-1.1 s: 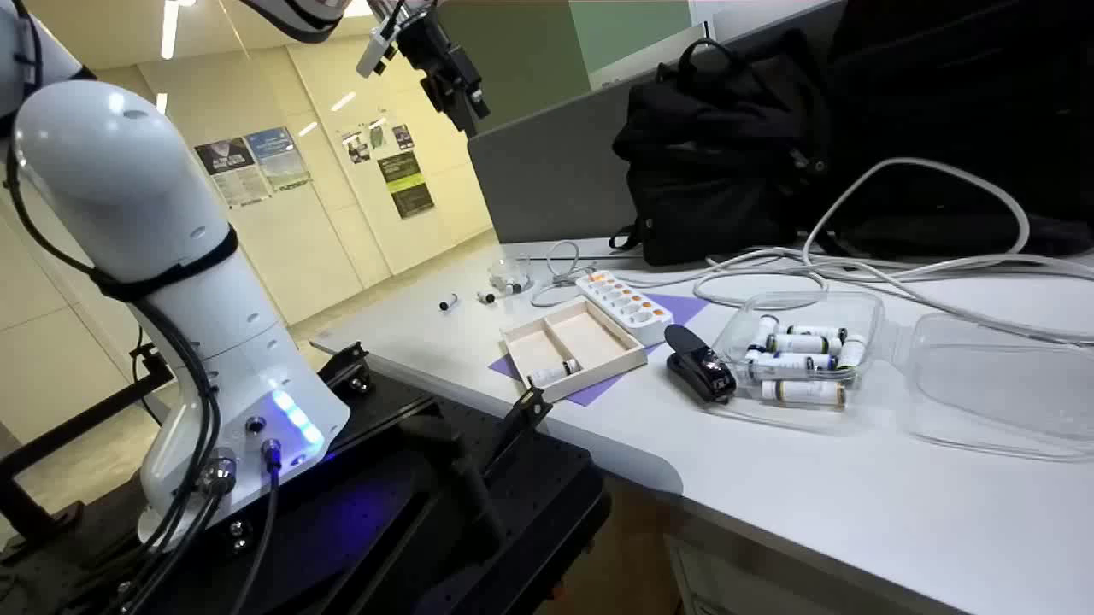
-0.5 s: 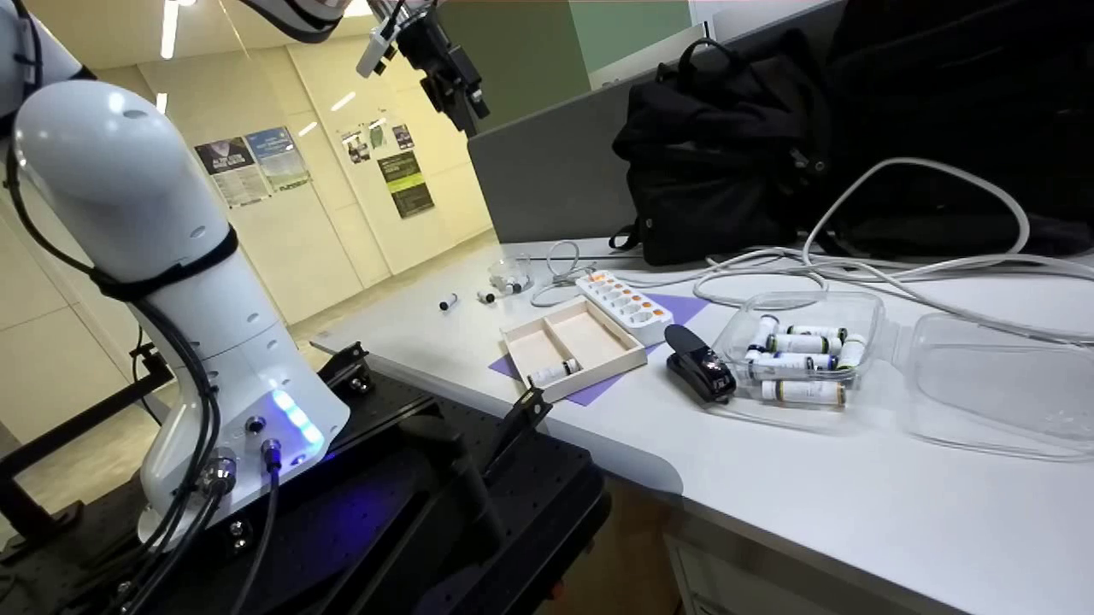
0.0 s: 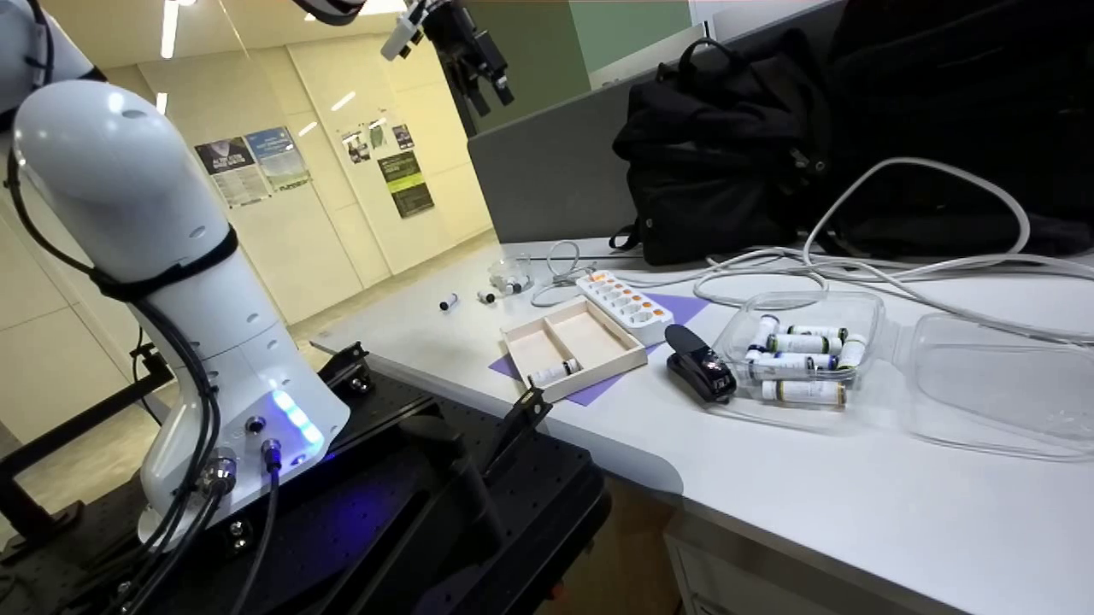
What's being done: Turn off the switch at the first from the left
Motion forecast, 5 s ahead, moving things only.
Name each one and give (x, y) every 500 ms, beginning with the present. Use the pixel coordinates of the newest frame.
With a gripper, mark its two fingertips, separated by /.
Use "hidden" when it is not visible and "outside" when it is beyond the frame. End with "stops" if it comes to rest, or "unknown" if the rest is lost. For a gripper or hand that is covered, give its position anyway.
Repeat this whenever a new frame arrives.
black robot gripper: (484, 114)/(509, 101) (514, 127)/(540, 119) (545, 139)/(571, 136) (571, 172)/(591, 172) (594, 219)/(605, 219) (605, 250)/(610, 250) (602, 262)/(607, 262) (598, 274)/(603, 274) stops

